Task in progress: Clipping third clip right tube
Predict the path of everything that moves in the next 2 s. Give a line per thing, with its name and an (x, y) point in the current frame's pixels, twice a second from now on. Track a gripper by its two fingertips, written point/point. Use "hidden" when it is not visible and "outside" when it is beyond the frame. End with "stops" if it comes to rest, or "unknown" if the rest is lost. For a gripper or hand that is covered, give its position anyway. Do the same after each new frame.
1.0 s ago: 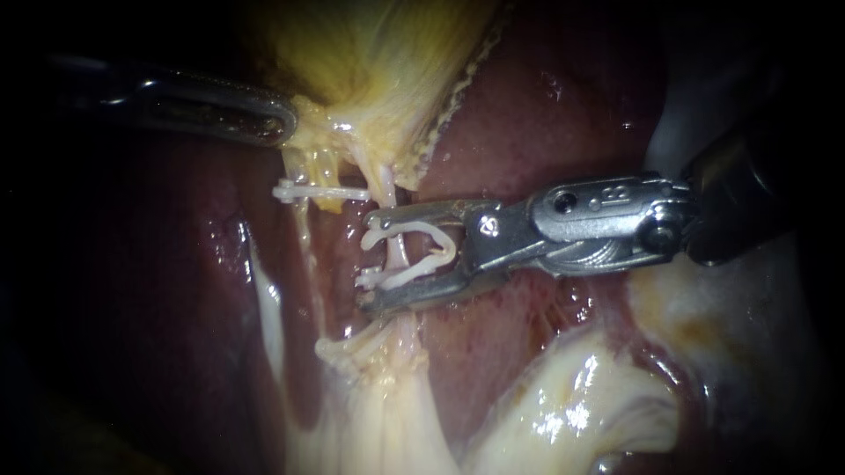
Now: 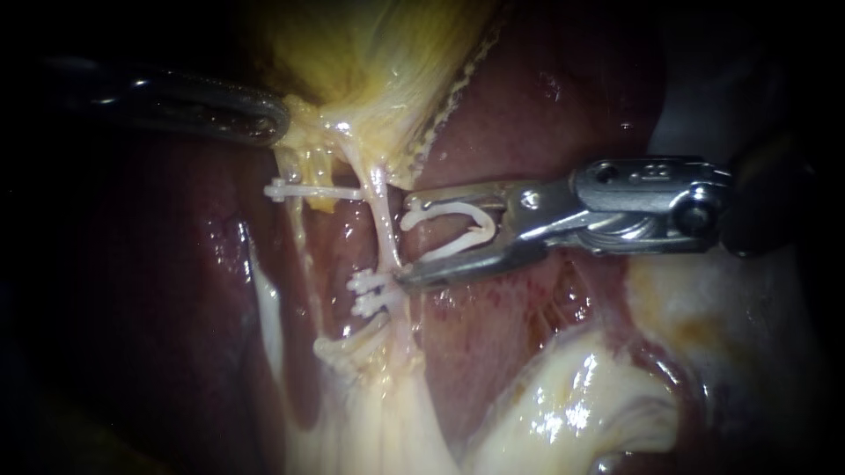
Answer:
white surgical clip: (449, 235) (397, 229) (376, 220) (372, 201) (385, 202)
right gripper: (405, 201)/(397, 281) (353, 193)/(350, 264) (325, 189)/(330, 251) (314, 201)/(319, 226) (330, 207)/(331, 226)

